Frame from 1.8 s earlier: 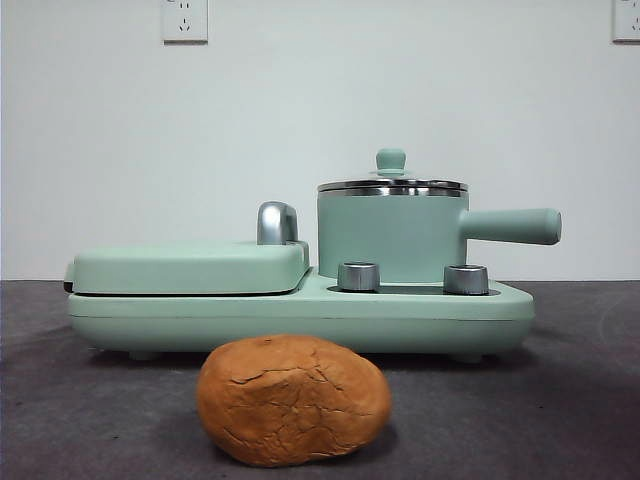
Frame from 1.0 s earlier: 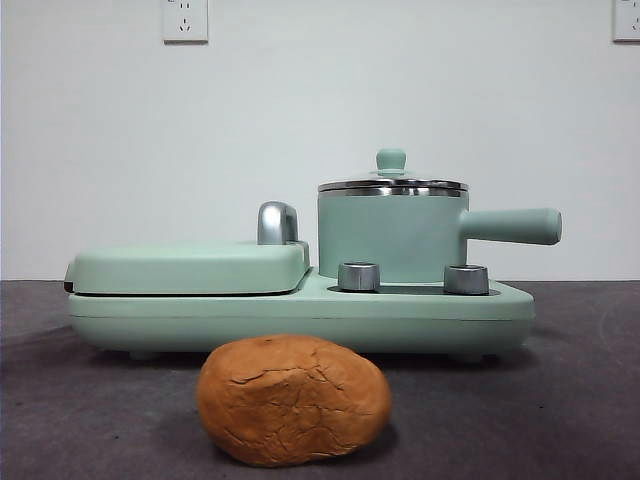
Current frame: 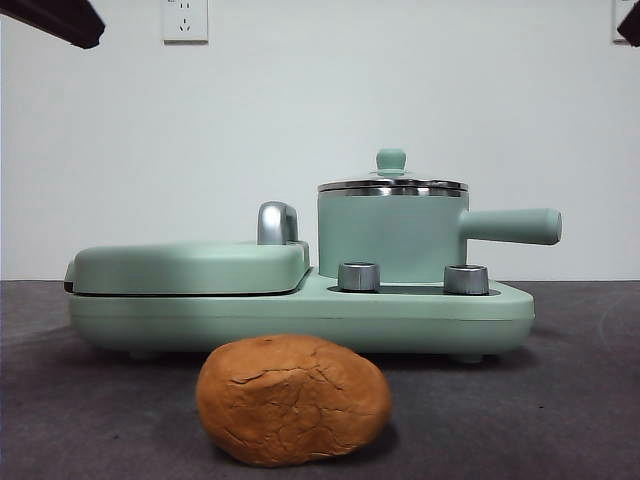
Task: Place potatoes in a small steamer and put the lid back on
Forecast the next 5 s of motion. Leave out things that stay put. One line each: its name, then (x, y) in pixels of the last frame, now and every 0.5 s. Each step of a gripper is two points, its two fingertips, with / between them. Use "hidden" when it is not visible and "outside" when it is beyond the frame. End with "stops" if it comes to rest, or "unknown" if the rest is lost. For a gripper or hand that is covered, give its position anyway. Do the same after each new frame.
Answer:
glass lid with green knob: (392, 177) (392, 177) (392, 177) (392, 177) (392, 177) (392, 177) (393, 177) (393, 175) (364, 119) (315, 77) (254, 85)
left gripper: (95, 45)/(103, 31) (115, 32)/(134, 10) (238, 67)/(273, 51) (323, 114)/(362, 104) (370, 140)/(408, 132) (377, 160)/(416, 156) (384, 168)/(413, 165) (387, 165)/(409, 162) (360, 102)/(381, 98) (313, 57)/(334, 51) (254, 62)/(279, 53)
right gripper: (619, 31)/(635, 45) (614, 26)/(638, 41) (610, 23)/(638, 41) (609, 22)/(638, 41) (609, 22)/(638, 41) (609, 22)/(638, 41) (609, 22)/(638, 41) (609, 22)/(638, 41) (609, 22)/(638, 41) (602, 25)/(630, 49) (577, 47)/(604, 78)

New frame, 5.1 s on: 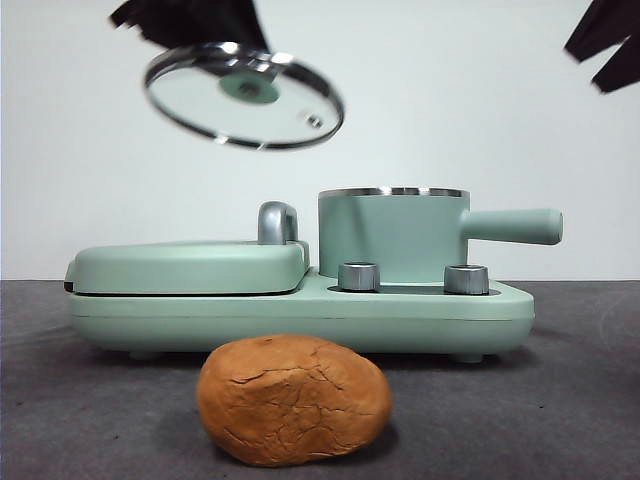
brown potato: (293, 400) (293, 400) (293, 400) (292, 402) (367, 322) (448, 132) (428, 103) hidden hidden hidden hidden
glass lid with green knob: (244, 95) (182, 80) (175, 79) (173, 78) (173, 78) (173, 78) (173, 78) (176, 75) stops
left gripper: (245, 70)/(270, 60) (183, 54)/(209, 42) (177, 53)/(203, 40) (175, 52)/(201, 39) (175, 52)/(201, 39) (175, 52)/(201, 39) (175, 52)/(201, 39) (178, 49)/(204, 36) stops
right gripper: (570, 54)/(597, 87) (433, 130)/(463, 152) (326, 297)/(406, 281) (284, 410)/(372, 375) (351, 342)/(442, 317) (426, 137)/(507, 131) (409, 106)/(465, 107) (380, 188)/(413, 190) (384, 219)/(410, 221) (370, 220)/(417, 224) (387, 146)/(432, 157)

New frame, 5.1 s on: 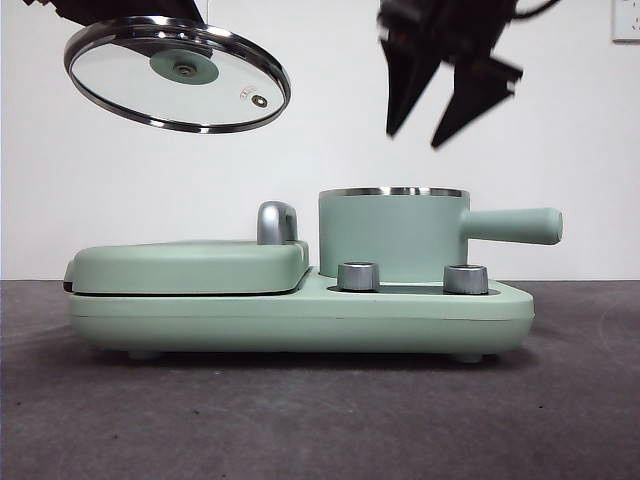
glass lid with green knob: (177, 74) (185, 70) (244, 80) (323, 124) (380, 135) (391, 166) (394, 174) stops
left gripper: (180, 48)/(206, 35) (187, 44)/(213, 32) (242, 57)/(268, 46) (320, 104)/(343, 98) (374, 121)/(396, 116) (386, 154)/(409, 150) (389, 164)/(411, 161) (388, 165)/(410, 162) (388, 168)/(412, 165) (383, 170)/(413, 167) (373, 162)/(415, 158)
right gripper: (390, 135)/(434, 147) (490, 95)/(535, 110) outside outside outside outside outside outside outside outside outside

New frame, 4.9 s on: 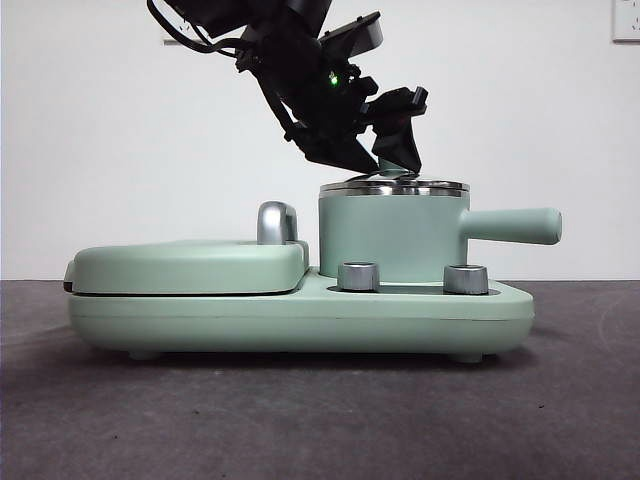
left gripper: (378, 172)/(420, 171) (351, 122)/(397, 110) (281, 122)/(334, 99) (165, 135)/(225, 103) (65, 94)/(126, 54) (60, 65)/(79, 48) (62, 57)/(70, 48) outside outside outside outside
right gripper: outside outside outside (618, 44)/(638, 70) (533, 91)/(575, 120) (523, 104)/(541, 117) (526, 104)/(536, 112) (525, 103)/(535, 111) (522, 100)/(532, 108) (515, 91)/(525, 100) outside

